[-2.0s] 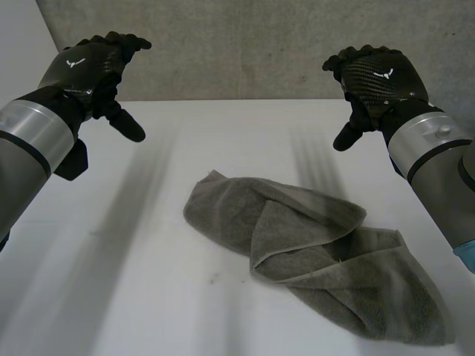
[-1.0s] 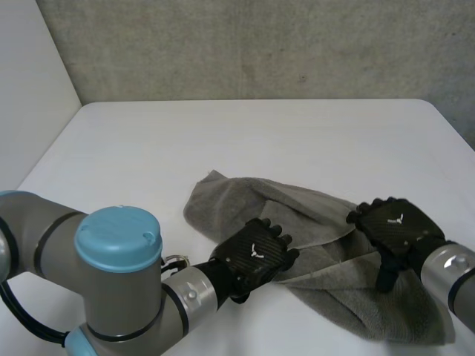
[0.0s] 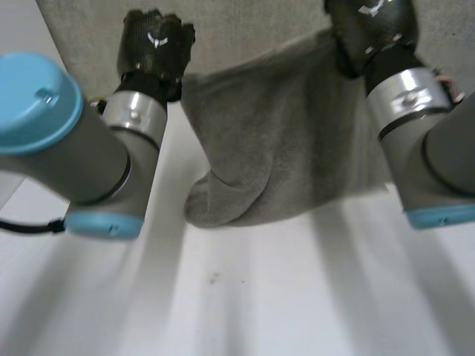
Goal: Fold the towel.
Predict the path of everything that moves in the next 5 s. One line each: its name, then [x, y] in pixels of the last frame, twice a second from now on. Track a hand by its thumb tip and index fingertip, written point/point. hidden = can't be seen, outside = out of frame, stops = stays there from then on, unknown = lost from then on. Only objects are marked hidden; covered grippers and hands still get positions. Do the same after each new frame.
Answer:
gray towel: [286, 136] [281, 191] [289, 187] [297, 173] [269, 142] [242, 194] [231, 72] [235, 158] [232, 190] [226, 193] [225, 194]
left robot hand: [182, 88]/[191, 65] [218, 224]/[226, 211] [204, 188]/[227, 147] [204, 166]/[216, 146] [131, 73]/[142, 51] [133, 146]/[145, 128] outside [146, 220]/[155, 204] [131, 230]/[144, 208] [111, 242]/[130, 213] [112, 251]/[132, 221]
right robot hand: [341, 58]/[331, 32] [334, 200]/[321, 179] [361, 175]/[347, 147] [366, 128]/[352, 100] [386, 92]/[375, 64] [360, 140]/[344, 117] outside [327, 231]/[315, 212] [336, 228]/[326, 209] [348, 224]/[338, 205] [349, 225]/[339, 206]

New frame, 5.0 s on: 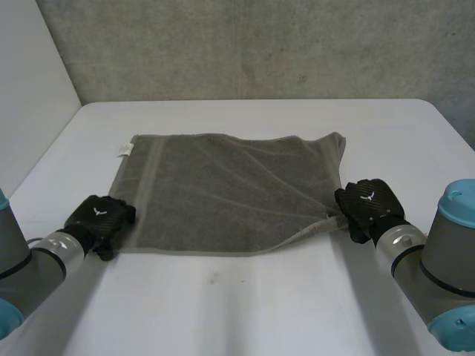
gray towel: [225, 194] [231, 188] [232, 193] [233, 193] [233, 196] [234, 203] [233, 169] [230, 90] [233, 172] [240, 206] [238, 200]
left robot hand: [112, 251]/[132, 221] [116, 220]/[125, 204] [105, 220]/[114, 205] [106, 220]/[114, 205] [104, 210]/[113, 195] [99, 184]/[109, 170] [95, 163]/[106, 149] outside [98, 190]/[106, 176] [93, 232]/[104, 211] [100, 208]/[117, 174]
right robot hand: [349, 225]/[339, 206] [347, 228]/[337, 209] [357, 236]/[344, 217] [367, 230]/[353, 209] [377, 214]/[362, 193] [386, 183]/[371, 164] [394, 158]/[379, 142] outside [376, 188]/[363, 170] [396, 223]/[380, 198] [381, 194]/[366, 155]

